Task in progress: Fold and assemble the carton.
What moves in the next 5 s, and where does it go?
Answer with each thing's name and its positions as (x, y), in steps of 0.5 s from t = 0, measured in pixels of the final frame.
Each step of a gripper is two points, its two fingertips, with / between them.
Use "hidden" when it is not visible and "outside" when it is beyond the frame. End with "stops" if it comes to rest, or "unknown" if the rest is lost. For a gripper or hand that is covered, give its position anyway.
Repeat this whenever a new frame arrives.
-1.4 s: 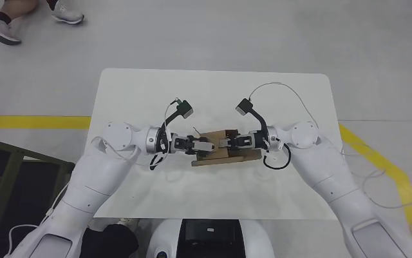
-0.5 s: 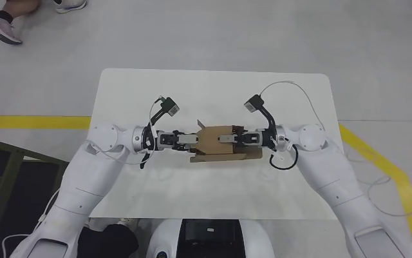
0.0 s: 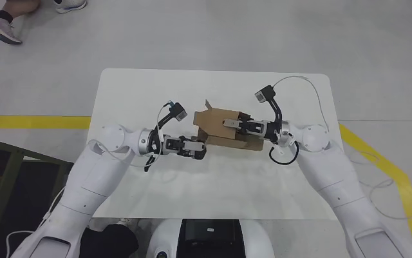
brown cardboard carton: (223, 130) (220, 129) (217, 127) (218, 128) (221, 131) (222, 138) (224, 143) (229, 135) (234, 127) stops
robot's left gripper: (206, 151)/(203, 146) (209, 153)/(206, 148) (210, 152)/(207, 147) (210, 152)/(206, 147) (209, 152)/(206, 147) (205, 148)/(200, 142) (201, 144)/(195, 137) (194, 138)/(188, 131) (191, 134)/(185, 139) (190, 129)/(186, 136) (185, 118)/(182, 144)
robot's right gripper: (223, 122)/(223, 122) (218, 123)/(218, 123) (215, 126)/(215, 126) (213, 127)/(213, 127) (214, 126)/(214, 126) (223, 130)/(223, 130) (219, 142)/(219, 142) (232, 125)/(231, 125) (237, 118)/(237, 118) stops

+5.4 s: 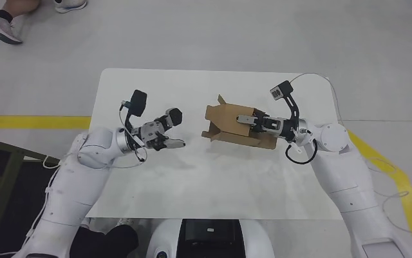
brown cardboard carton: (235, 126) (235, 126) (235, 126) (235, 126) (235, 127) (233, 130) (232, 134) (231, 138) (230, 142) (228, 144) (227, 146)
robot's left gripper: (181, 113)/(184, 145) (184, 111)/(193, 149) (182, 110)/(195, 148) (183, 119)/(193, 158) (202, 129)/(207, 171) (211, 130)/(214, 174) (213, 133)/(214, 178) (214, 133)/(213, 179) (214, 138)/(213, 180) (216, 147)/(215, 169) (211, 145)/(211, 166)
robot's right gripper: (237, 118)/(236, 118) (237, 118)/(236, 118) (237, 118)/(236, 118) (237, 118)/(236, 118) (237, 118)/(236, 118) (234, 123)/(234, 123) (231, 128)/(231, 128) (229, 133)/(229, 133) (227, 141)/(227, 141) (226, 143)/(226, 143) (225, 146)/(225, 146)

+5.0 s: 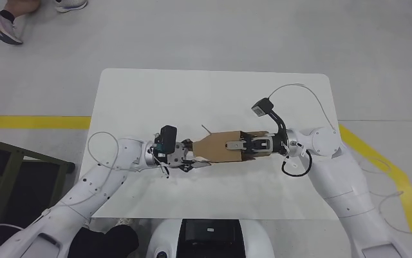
brown cardboard carton: (227, 146) (227, 148) (226, 148) (226, 148) (226, 148) (226, 150) (225, 151) (225, 151) (224, 150) (223, 152) (221, 154)
robot's left gripper: (211, 145)/(211, 166) (212, 145)/(211, 166) (212, 147)/(212, 157) (215, 151)/(215, 153) (217, 156)/(217, 157) (213, 148)/(213, 151) (188, 117)/(192, 130) (185, 106)/(197, 138) (186, 108)/(197, 145) (190, 111)/(200, 151) (194, 112)/(205, 153)
robot's right gripper: (225, 146)/(225, 146) (225, 147)/(224, 147) (224, 147)/(224, 147) (224, 147)/(224, 147) (224, 147)/(224, 147) (225, 145)/(225, 145) (224, 149)/(224, 149) (218, 158)/(218, 158) (221, 150)/(221, 150) (219, 153)/(219, 153) (218, 154)/(218, 154)

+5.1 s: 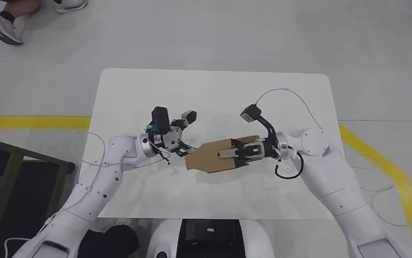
brown cardboard carton: (220, 154) (220, 154) (221, 151) (225, 141) (222, 141) (220, 143) (222, 139) (226, 135) (220, 139) (218, 141) (217, 142)
robot's left gripper: (195, 112)/(205, 153) (197, 110)/(207, 151) (192, 109)/(203, 149) (180, 112)/(190, 152) (189, 111)/(201, 150) (195, 111)/(208, 153) (185, 108)/(201, 149) (165, 104)/(185, 148) (173, 100)/(194, 141) (171, 99)/(192, 137) (171, 102)/(191, 138)
robot's right gripper: (218, 155)/(218, 155) (217, 154)/(217, 154) (218, 151)/(218, 151) (223, 137)/(223, 137) (219, 138)/(219, 138) (216, 141)/(216, 141) (220, 136)/(219, 136) (223, 132)/(223, 132) (216, 137)/(216, 137) (214, 139)/(214, 139) (210, 142)/(210, 142)

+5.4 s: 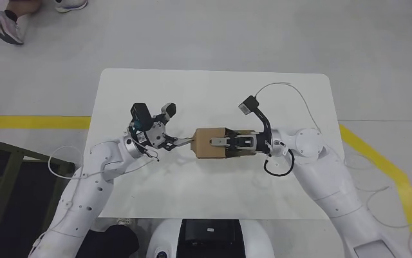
robot's left gripper: (174, 104)/(193, 141) (179, 107)/(196, 145) (183, 107)/(200, 146) (177, 104)/(195, 141) (178, 118)/(193, 158) (185, 124)/(196, 164) (188, 127)/(198, 165) (192, 126)/(201, 164) (199, 123)/(208, 160) (205, 124)/(214, 161) (207, 126)/(215, 162)
robot's right gripper: (210, 141)/(210, 141) (210, 143)/(210, 143) (209, 145)/(208, 145) (211, 142)/(211, 142) (217, 136)/(217, 136) (211, 140)/(211, 141) (210, 136)/(212, 143) (219, 134)/(221, 141) (238, 138)/(240, 140) (234, 146)/(236, 153) (226, 145)/(228, 152)

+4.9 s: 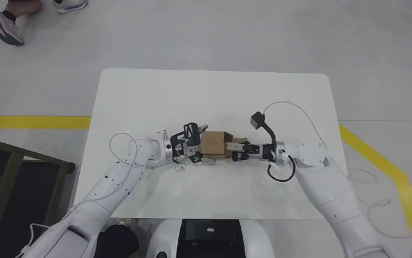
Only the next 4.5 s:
robot's right gripper: (228, 146)/(229, 153) (219, 141)/(220, 148) (217, 137)/(217, 146) (232, 138)/(230, 146) (235, 131)/(233, 140) (230, 139)/(229, 145) (225, 137)/(223, 146) (219, 140)/(217, 148) stops

